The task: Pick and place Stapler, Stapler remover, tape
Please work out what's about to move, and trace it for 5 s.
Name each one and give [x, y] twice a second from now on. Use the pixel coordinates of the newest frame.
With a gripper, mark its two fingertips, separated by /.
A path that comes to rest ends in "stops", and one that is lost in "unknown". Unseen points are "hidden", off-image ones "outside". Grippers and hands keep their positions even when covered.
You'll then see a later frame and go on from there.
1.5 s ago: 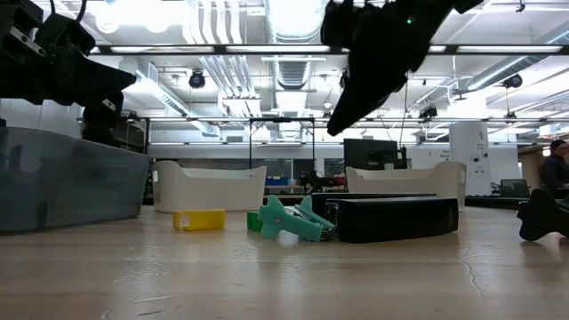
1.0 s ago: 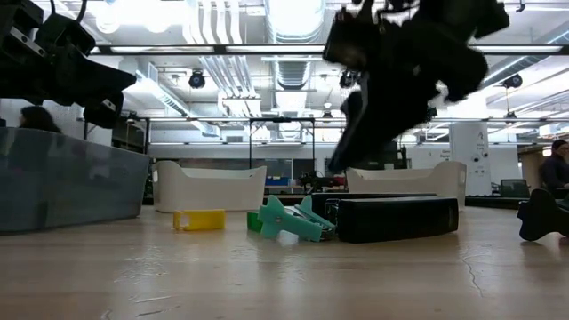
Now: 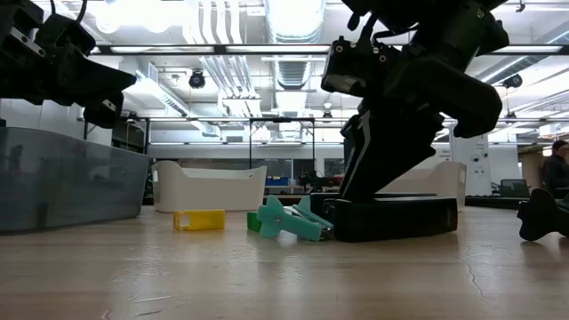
black stapler: [385, 218] [387, 217] [389, 216] [388, 216] [387, 215] [387, 215] [386, 215] [387, 210] [379, 202] [370, 193] [325, 150]
teal staple remover: [294, 219] [289, 218] [283, 218] stops
robot's right gripper: [347, 205]/[342, 204] [344, 205]/[343, 204] [353, 206]/[351, 205] [353, 206]/[352, 205] [350, 205]/[349, 204] [350, 205]/[349, 204] [349, 205]/[349, 205] [352, 199]/[351, 198] [347, 198]/[346, 197] [344, 195]/[344, 195] [297, 137]/[298, 137]

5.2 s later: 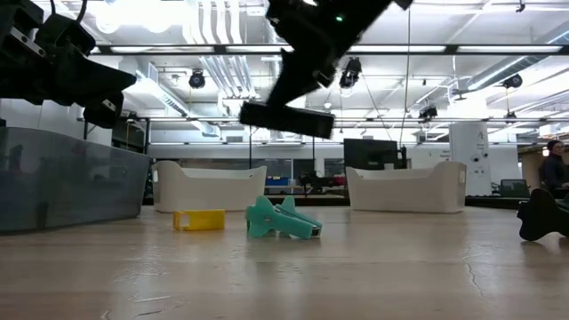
black stapler: [287, 120] [266, 108] [243, 111] [227, 133] [225, 164] [228, 172] hidden hidden hidden hidden hidden
robot's right gripper: [269, 110]/[270, 110] [253, 100]/[254, 100] [239, 100]/[240, 101] [220, 122]/[223, 123] [221, 155]/[223, 155] [227, 166]/[230, 167] [228, 173]/[231, 173] [229, 176]/[234, 178] [233, 152]/[238, 153] [287, 129]/[287, 131] [356, 114]/[354, 119]

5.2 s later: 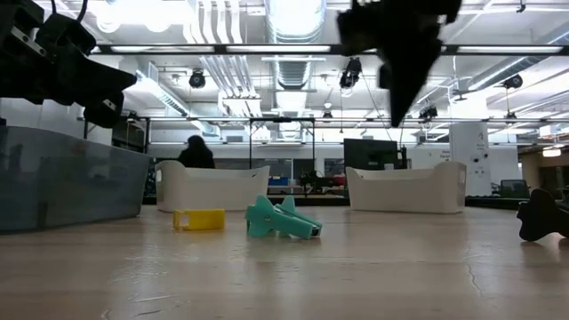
robot's right gripper: [401, 120]/[400, 124] [535, 144]/[535, 150] outside outside outside outside outside outside [460, 111]/[459, 123] [425, 105]/[424, 110] [428, 94]/[428, 94]

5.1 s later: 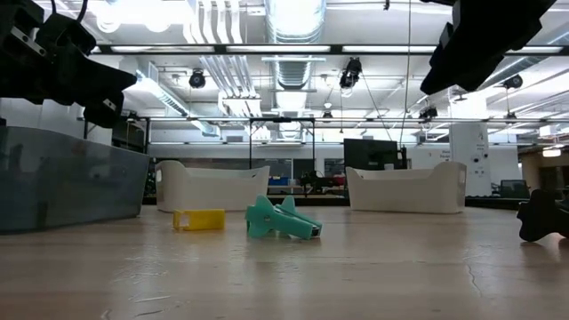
yellow tape dispenser: [199, 220] [199, 220] [199, 220] [199, 220] [199, 220] [199, 220] [199, 220] [202, 218] [216, 207] [228, 170] [216, 129]
robot's left gripper: [129, 86]/[128, 85] [142, 28]/[141, 27] [179, 26]/outside [209, 66]/[212, 34] [231, 124]/[239, 109] [221, 185]/[225, 185] [217, 203]/[221, 207] [223, 202]/[225, 204] [234, 197]/[236, 199] [245, 154]/[248, 155] [224, 127]/[227, 128]
robot's right gripper: [428, 91]/[428, 91] [428, 84]/[428, 84] [426, 74]/[426, 74] [438, 24]/[437, 24] [447, 15]/[447, 15] [448, 12]/[448, 13] [448, 15]/[448, 15] [449, 16]/[448, 16] stops

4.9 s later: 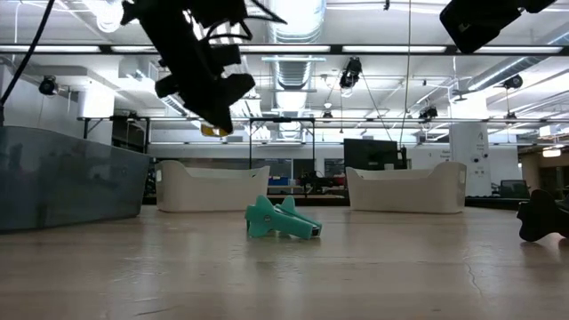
green tape dispenser: [262, 222] [262, 222] [262, 222] [262, 222] [262, 222] [262, 222] [261, 222] [259, 221] [258, 214] [248, 162] [233, 97]
teal staple remover: [283, 218] [283, 218] [283, 218] [283, 218] [283, 218] [283, 218] [283, 218] [294, 219] [305, 220] stops
robot's left gripper: [227, 122]/[230, 122] [216, 162]/[220, 162] [233, 164]/[236, 164] [263, 138]/[264, 137] [264, 153]/[259, 155] [262, 192]/[247, 204] [265, 195]/[253, 206] [264, 203]/[255, 210] [259, 207]/[258, 207] [239, 159]/[239, 159] [226, 99]/[226, 99]
robot's right gripper: [450, 20]/[449, 20] [450, 21]/[450, 21] [451, 31]/[451, 32] [449, 26]/[449, 26] [449, 26]/[448, 26] [449, 31]/[449, 31] [449, 31]/[449, 31] [449, 32]/[449, 32] stops

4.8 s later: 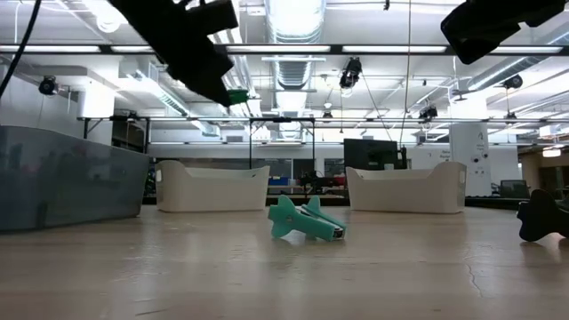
teal staple remover: [305, 220] [305, 220] [305, 220] [305, 220] [305, 220] [305, 220] [305, 220] [305, 220] [305, 220] [317, 219] [303, 181]
robot's left gripper: [229, 94]/[230, 94] [225, 132]/[225, 132] [219, 173]/[220, 173] [220, 176]/[220, 176] [229, 165]/[237, 166] [278, 121]/[284, 115] [327, 84]/[330, 69] [330, 158]/[331, 147] [334, 184]/[336, 174] [335, 181]/[335, 179] [318, 148]/[318, 148]
robot's right gripper: [448, 35]/[448, 35] [448, 36]/[448, 36] [449, 39]/[449, 39] [449, 40]/[449, 40] [447, 46]/[447, 46] [448, 52]/[448, 52] [442, 48]/[442, 48] stops

